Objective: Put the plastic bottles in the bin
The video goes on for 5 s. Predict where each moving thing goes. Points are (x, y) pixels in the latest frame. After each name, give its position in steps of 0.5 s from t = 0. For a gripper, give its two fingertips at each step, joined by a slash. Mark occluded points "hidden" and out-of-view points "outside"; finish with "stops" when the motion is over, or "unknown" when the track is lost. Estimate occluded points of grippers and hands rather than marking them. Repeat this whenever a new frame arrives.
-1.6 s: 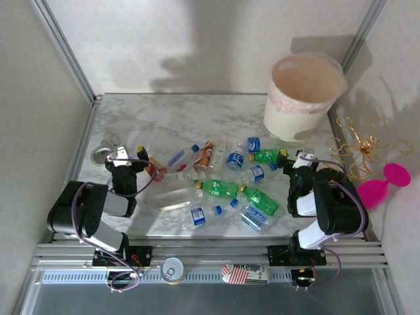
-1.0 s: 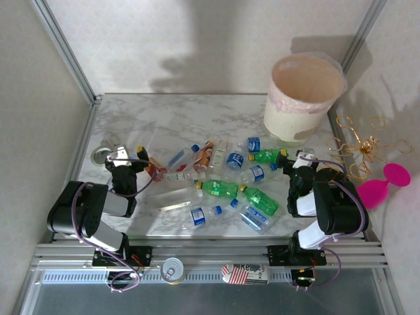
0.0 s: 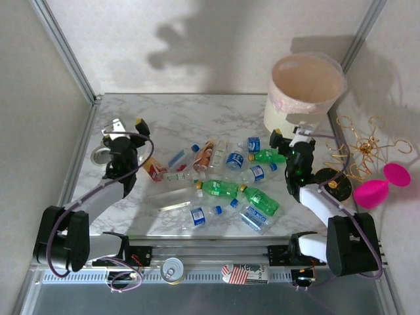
water bottle with pale blue label: (253, 217) (253, 217) (253, 217) (251, 218) (249, 220) (243, 212) (240, 162) (265, 86) (296, 66) (295, 77) hidden
robot's left gripper: (115, 130)/(137, 120) (144, 133)/(163, 124) (167, 140)/(184, 133) (167, 145)/(184, 138) (167, 145)/(183, 137) (160, 142)/(177, 133) (145, 140)/(160, 130) (133, 150)/(149, 139) (132, 154)/(148, 143) (125, 155)/(142, 143) (109, 158)/(127, 143)
robot's right gripper: (279, 131)/(302, 136) (253, 147)/(274, 152) (229, 193)/(250, 192) (239, 217)/(262, 213) (237, 217)/(258, 214) (239, 216)/(251, 213) (227, 159)/(239, 158) (255, 70)/(267, 72) (297, 55)/(310, 58) (289, 72)/(308, 76) (278, 58)/(305, 62)

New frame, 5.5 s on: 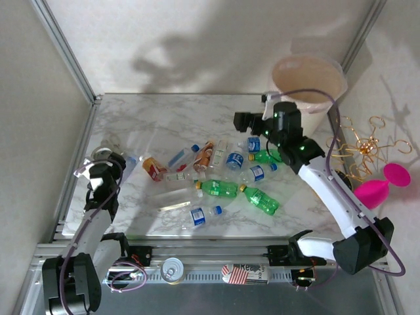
clear unlabelled bluish bottle: (122, 173) (123, 173) (124, 173) (126, 175) (127, 176) (122, 168) (138, 156) (167, 145) (187, 145) (191, 146) (217, 124)
robot's left gripper: (99, 175)/(112, 156) (98, 181)/(110, 163) (112, 179)/(126, 162) (116, 182)/(130, 169) (118, 184)/(131, 172) (124, 178)/(132, 172) (129, 155)/(136, 151) (167, 151)/(173, 151) (189, 155)/(197, 157) (189, 153)/(200, 156) (171, 149)/(188, 150)
robot's right gripper: (238, 114)/(261, 114) (219, 136)/(239, 136) (219, 140)/(238, 140) (218, 140)/(238, 140) (219, 141)/(238, 141) (218, 141)/(237, 142) (205, 146)/(224, 144) (190, 135)/(204, 132) (183, 133)/(193, 130) (186, 133)/(191, 131) (209, 111)/(217, 110)

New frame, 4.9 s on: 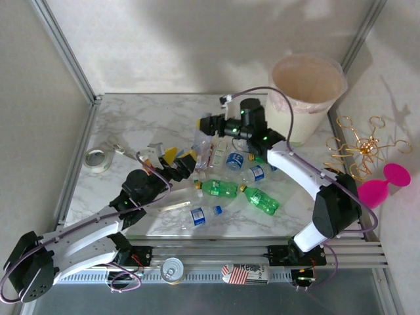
clear unlabelled bluish bottle: (203, 138) (271, 68) (296, 63) hidden hidden hidden hidden hidden hidden hidden hidden
green bottle with yellow cap: (261, 200) (261, 200) (261, 200) (261, 200) (261, 200) (261, 200) (261, 200) (261, 200) (261, 202) (258, 203) (252, 193)
robot's left gripper: (176, 148)/(193, 151) (157, 155)/(172, 150) (146, 164)/(159, 155) (144, 165)/(157, 155) (147, 167)/(161, 157) (162, 160)/(176, 152) (174, 161)/(190, 155) (170, 157)/(186, 150) (171, 157)/(186, 148) (168, 157)/(183, 148) (162, 157)/(178, 147)
robot's right gripper: (198, 123)/(205, 121) (271, 46)/(285, 46) (309, 36)/(325, 40) (299, 62)/(316, 64) (291, 57)/(319, 60) (254, 82)/(282, 79) (236, 153)/(258, 152) (243, 190)/(267, 189) (248, 198)/(269, 196) (248, 203)/(264, 200) (244, 197)/(259, 195)

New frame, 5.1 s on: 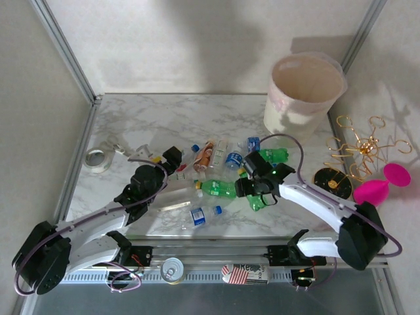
green bottle with yellow cap: (251, 190) (238, 136) (273, 77) hidden hidden hidden hidden hidden hidden hidden hidden
amber bottle with red label: hidden (154, 169) (154, 169) (154, 169) (154, 169) (154, 169) (154, 169) (154, 169) (154, 169) (152, 164) (152, 153)
robot's left gripper: (160, 156)/(175, 147) (148, 161)/(163, 151) (146, 165)/(161, 155) (144, 167)/(160, 156) (142, 168)/(158, 157) (142, 171)/(159, 159) (137, 177)/(154, 164) (138, 177)/(155, 163) (147, 175)/(163, 163) (149, 173)/(160, 166) (144, 155)/(155, 149)
robot's right gripper: (241, 190)/(256, 188) (225, 133)/(241, 132) (269, 62)/(287, 65) (289, 60)/(306, 65) (285, 66)/(306, 73) (268, 59)/(295, 63) (218, 104)/(242, 99) (209, 130)/(230, 126) (209, 134)/(229, 129) (209, 134)/(230, 129) (206, 135)/(225, 129)

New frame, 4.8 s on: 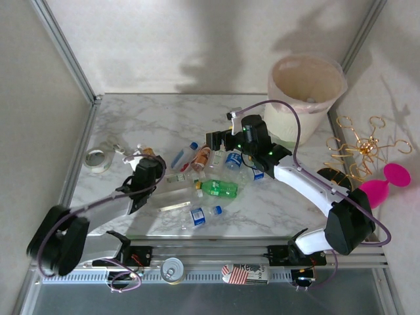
amber bottle with red label: (150, 159) (154, 143) (177, 147) (184, 147) (196, 141) hidden hidden hidden hidden hidden hidden
robot's left gripper: (146, 166)/(157, 159) (150, 146)/(161, 145) (175, 154)/(186, 156) (183, 153)/(194, 156) (168, 150)/(188, 153) (142, 158)/(159, 150) (142, 165)/(155, 154) (143, 166)/(157, 156) (143, 167)/(157, 157) (153, 160)/(170, 151) (169, 148)/(187, 147)
robot's right gripper: (208, 135)/(228, 129) (197, 134)/(213, 128) (182, 147)/(193, 141) (180, 147)/(187, 144) (183, 140)/(191, 137) (225, 90)/(238, 87) (291, 51)/(308, 53) (293, 71)/(308, 74) (286, 71)/(311, 76) (262, 71)/(290, 71) (225, 116)/(247, 111)

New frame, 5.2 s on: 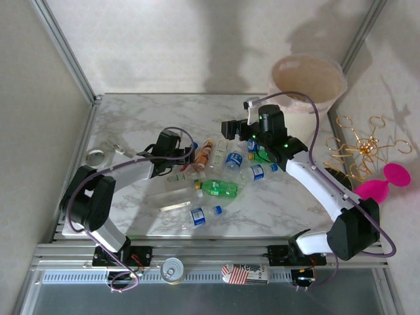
clear bottle with blue cap and red-blue label: (183, 158) (181, 156) (178, 151) (181, 136) (194, 133) (198, 138) (225, 116) (253, 94) (274, 77) hidden hidden
robot's left gripper: (173, 152)/(190, 153) (172, 158)/(187, 159) (173, 160)/(182, 161) (176, 138)/(185, 139) (194, 139)/(202, 142) (200, 146)/(208, 149) (197, 145)/(213, 152) (178, 146)/(199, 150) (165, 152)/(185, 149) stops
robot's right gripper: (224, 124)/(246, 119) (225, 126)/(247, 122) (225, 128)/(247, 124) (216, 130)/(234, 125) (196, 137)/(209, 132) (194, 139)/(204, 135) (195, 138)/(202, 136) (218, 117)/(228, 116) (279, 64)/(294, 66) (299, 68)/(315, 70) (292, 74)/(317, 78)

